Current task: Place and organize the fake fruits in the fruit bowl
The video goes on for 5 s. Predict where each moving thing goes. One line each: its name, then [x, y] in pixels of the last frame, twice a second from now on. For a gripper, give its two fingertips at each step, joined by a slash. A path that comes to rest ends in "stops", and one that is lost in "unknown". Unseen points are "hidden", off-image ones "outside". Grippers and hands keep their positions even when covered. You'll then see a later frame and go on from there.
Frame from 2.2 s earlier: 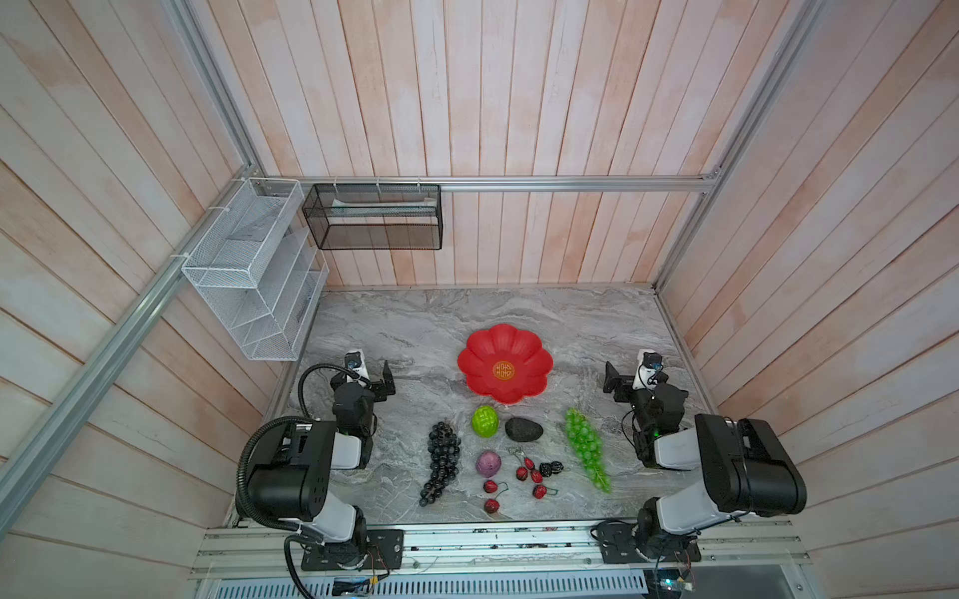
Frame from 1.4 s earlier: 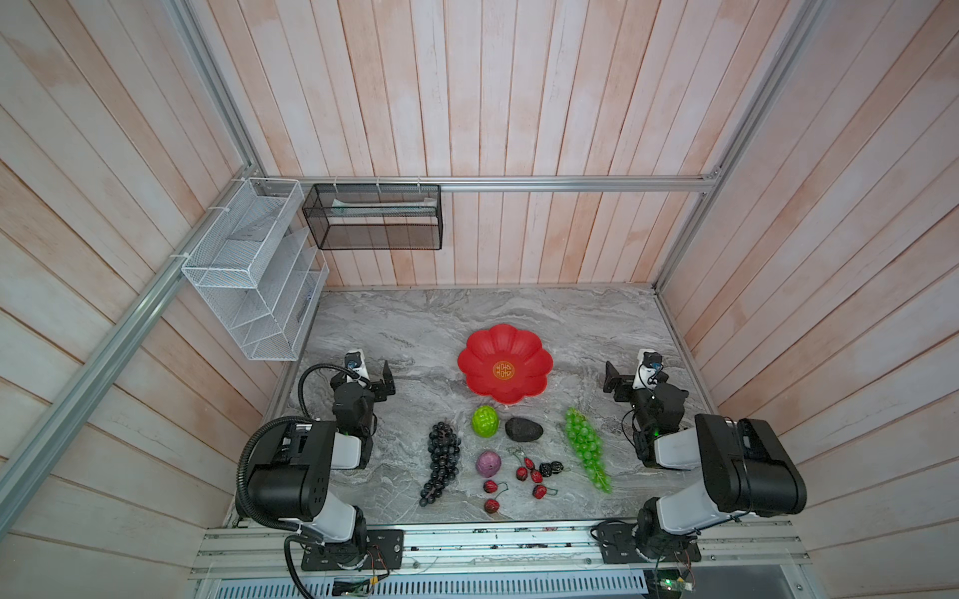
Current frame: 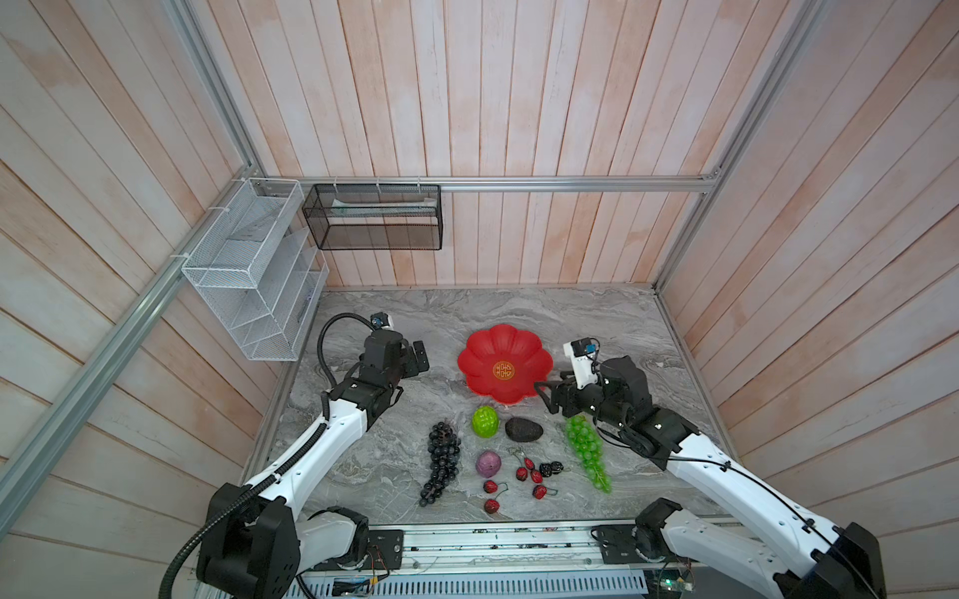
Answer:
dark avocado: [523, 430] [523, 430] [523, 430] [521, 431] [523, 421] [521, 355] [509, 353] stops
robot's left gripper: [384, 354]/[421, 346] [385, 353]/[421, 342] [387, 353]/[423, 342] [388, 352]/[423, 341] [388, 348]/[424, 337] [388, 348]/[424, 336] [387, 359]/[423, 347] [392, 358]/[428, 347] [397, 361]/[431, 350] [402, 371]/[437, 361] [458, 397]/[493, 400]
robot's right gripper: [534, 385]/[558, 376] [512, 436]/[535, 417] [508, 442]/[526, 422] [510, 441]/[522, 428] [511, 427]/[524, 416] [508, 358]/[522, 354] [501, 355]/[514, 351] [499, 357]/[513, 354] [498, 357]/[512, 354] [497, 349]/[519, 345] [518, 341]/[540, 335]

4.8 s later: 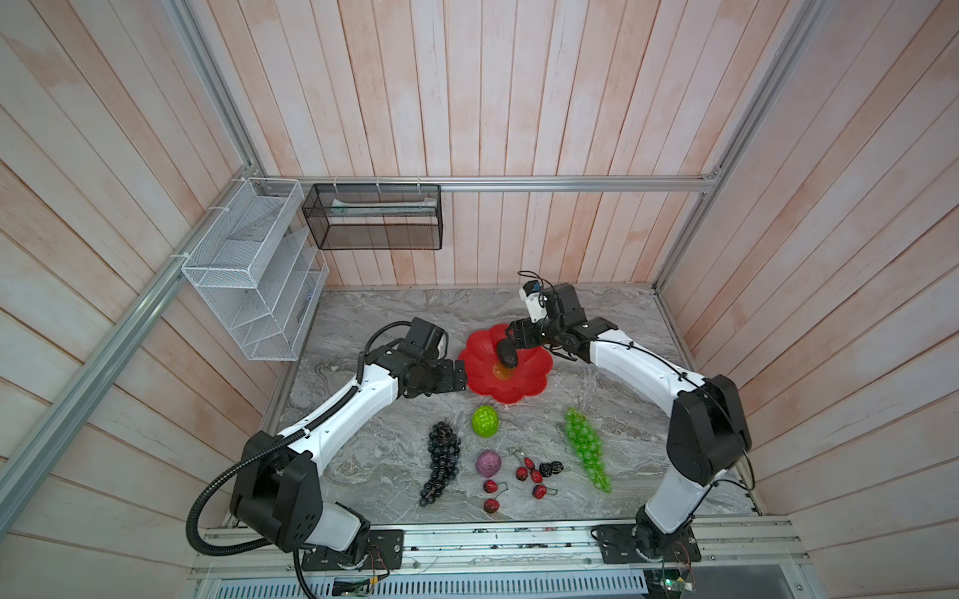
bumpy round green fruit: [484, 421] [484, 421] [484, 421] [482, 422] [478, 417] [479, 390] [482, 356] [486, 353] stops
robot's left gripper: [432, 385]/[467, 381] [472, 410]/[508, 418] [469, 416]/[502, 424] [472, 422]/[495, 427] [467, 417]/[491, 420] [471, 380]/[495, 380] [472, 355]/[494, 354] [477, 351]/[498, 350] [480, 355]/[501, 355] [478, 355]/[507, 354] [466, 359]/[494, 358]
robot's right gripper: [505, 332]/[528, 326] [534, 352]/[557, 347] [538, 351]/[560, 348] [536, 355]/[558, 351] [536, 355]/[556, 351] [537, 352]/[558, 349] [544, 346]/[565, 342] [548, 349]/[568, 346] [548, 353]/[569, 349] stops

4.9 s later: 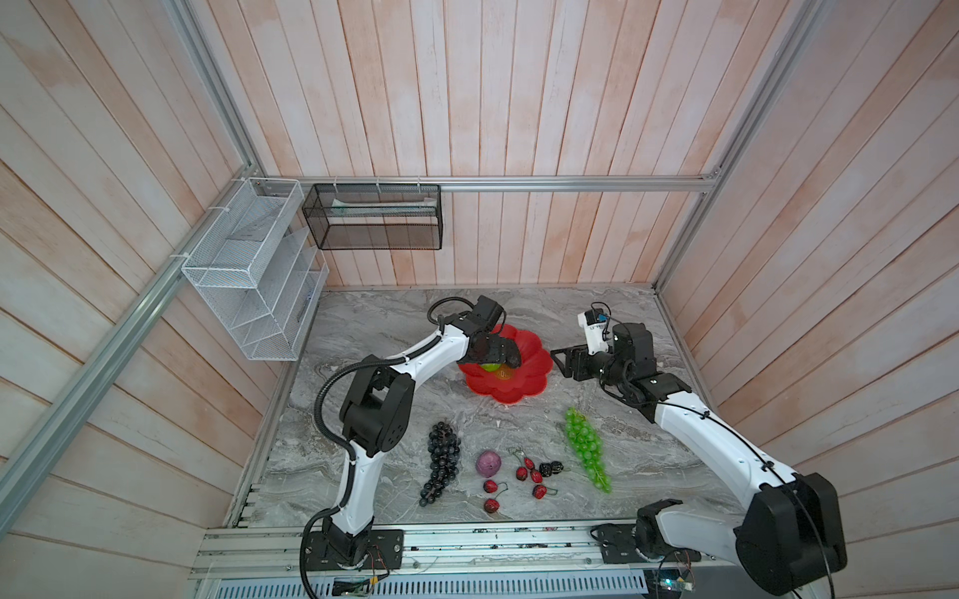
round purple fruit: [489, 463] [489, 463] [489, 463] [489, 463] [489, 461] [489, 457] [491, 446] [512, 392] [512, 378] stops
robot's left gripper: [472, 356]/[500, 355] [453, 368]/[482, 368] [441, 393]/[470, 391] [434, 401]/[465, 399] [429, 399]/[461, 396] [424, 402]/[456, 399] [423, 401]/[455, 398] [420, 401]/[452, 397] [416, 405]/[448, 400] stops
robot's right gripper: [551, 353]/[571, 350] [523, 405]/[542, 397] [518, 424]/[537, 416] [486, 470]/[507, 452] [480, 475]/[499, 457] [478, 471]/[490, 457] [482, 455]/[495, 442] [509, 388]/[523, 381] [499, 384]/[512, 378] stops

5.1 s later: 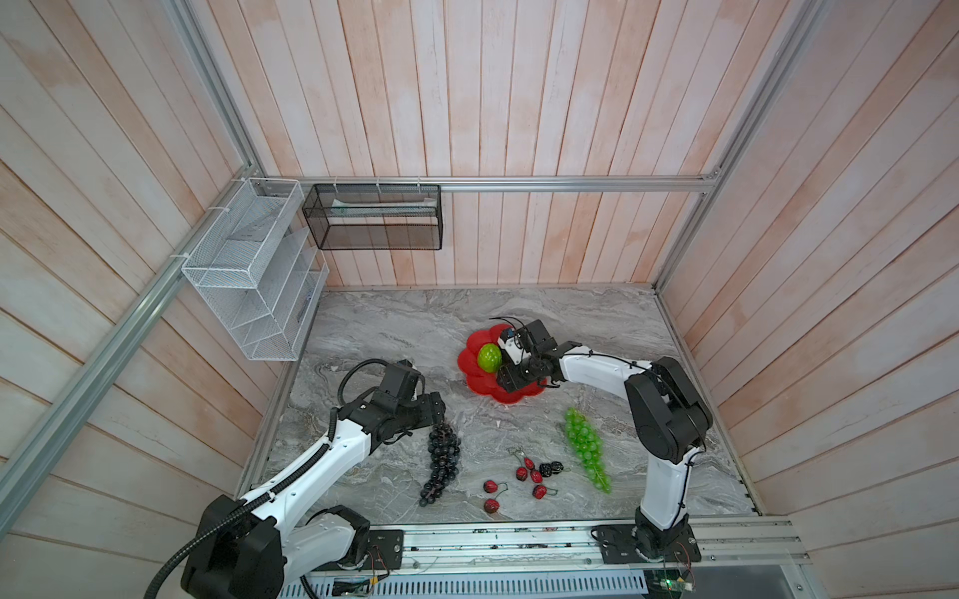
black grape bunch: [441, 460] [441, 460] [441, 460] [441, 460] [441, 460] [439, 460] [437, 460] [439, 460] [471, 418] [505, 373] [535, 358]
robot's left gripper: [414, 415]/[444, 408] [423, 419]/[449, 415] [446, 413]/[471, 419] [452, 423]/[468, 433] [447, 426]/[459, 435] [440, 426]/[449, 433] [438, 428]/[438, 428] [433, 419]/[433, 419] [450, 407]/[450, 407] [504, 352]/[504, 352] [537, 329]/[537, 329]
robot's right gripper: [497, 382]/[517, 372] [498, 365]/[520, 353] [504, 374]/[524, 364] [519, 377]/[540, 370] [521, 377]/[541, 370] [520, 379]/[540, 372] [519, 378]/[538, 370] [520, 375]/[538, 368] [523, 366]/[541, 359] [537, 355]/[556, 349] [549, 355]/[567, 351]

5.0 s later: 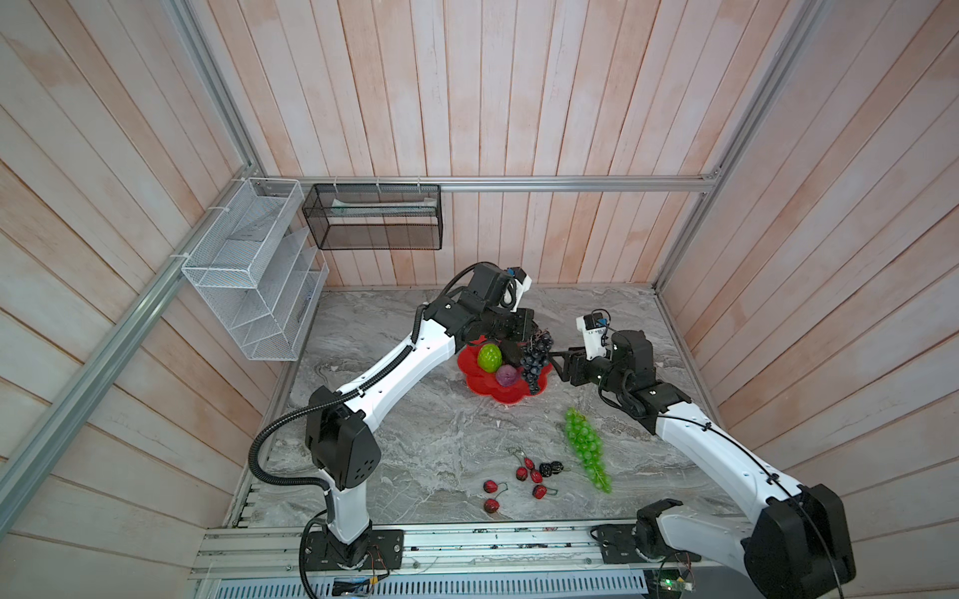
black grape bunch: [535, 358] [527, 365] [508, 376] [501, 383] stops
robot's left gripper: [537, 329]/[537, 329] [533, 349]/[533, 349] [511, 356]/[511, 356] [495, 363]/[495, 363] [479, 360]/[479, 360] [477, 358]/[479, 357] [463, 355]/[479, 349] [443, 365]/[463, 362] [446, 369]/[468, 367] stops
robot's right gripper: [549, 355]/[567, 351] [557, 359]/[577, 354] [551, 364]/[569, 360] [526, 358]/[542, 353] [507, 371]/[520, 364] [499, 383]/[512, 377] [501, 376]/[515, 369] [530, 366]/[549, 361] [587, 389]/[610, 400] [578, 409]/[595, 419] [573, 410]/[583, 416]

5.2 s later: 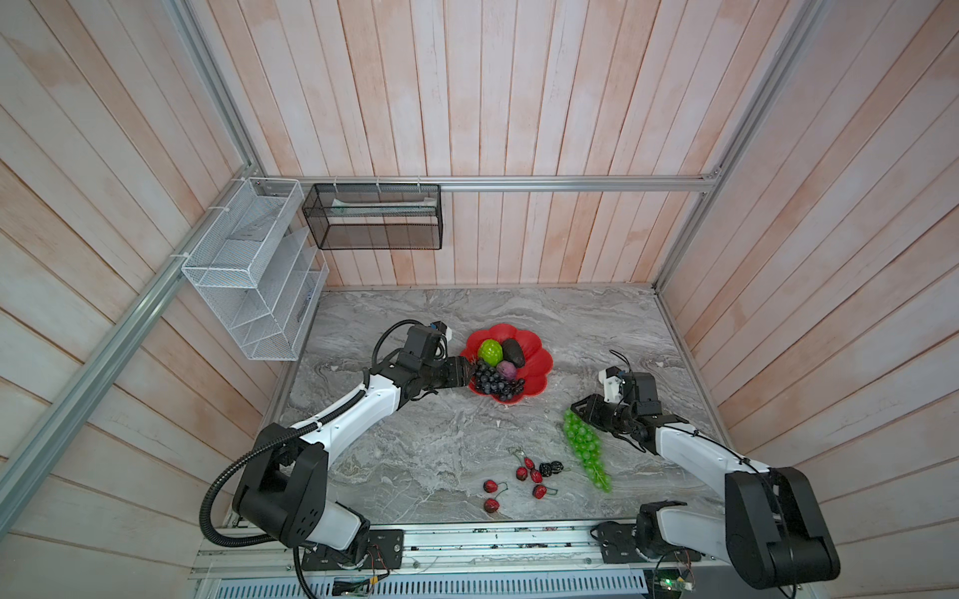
green grape bunch: [586, 448] [586, 448] [586, 448] [585, 448] [584, 448] [586, 446] [585, 437] [580, 425] stops

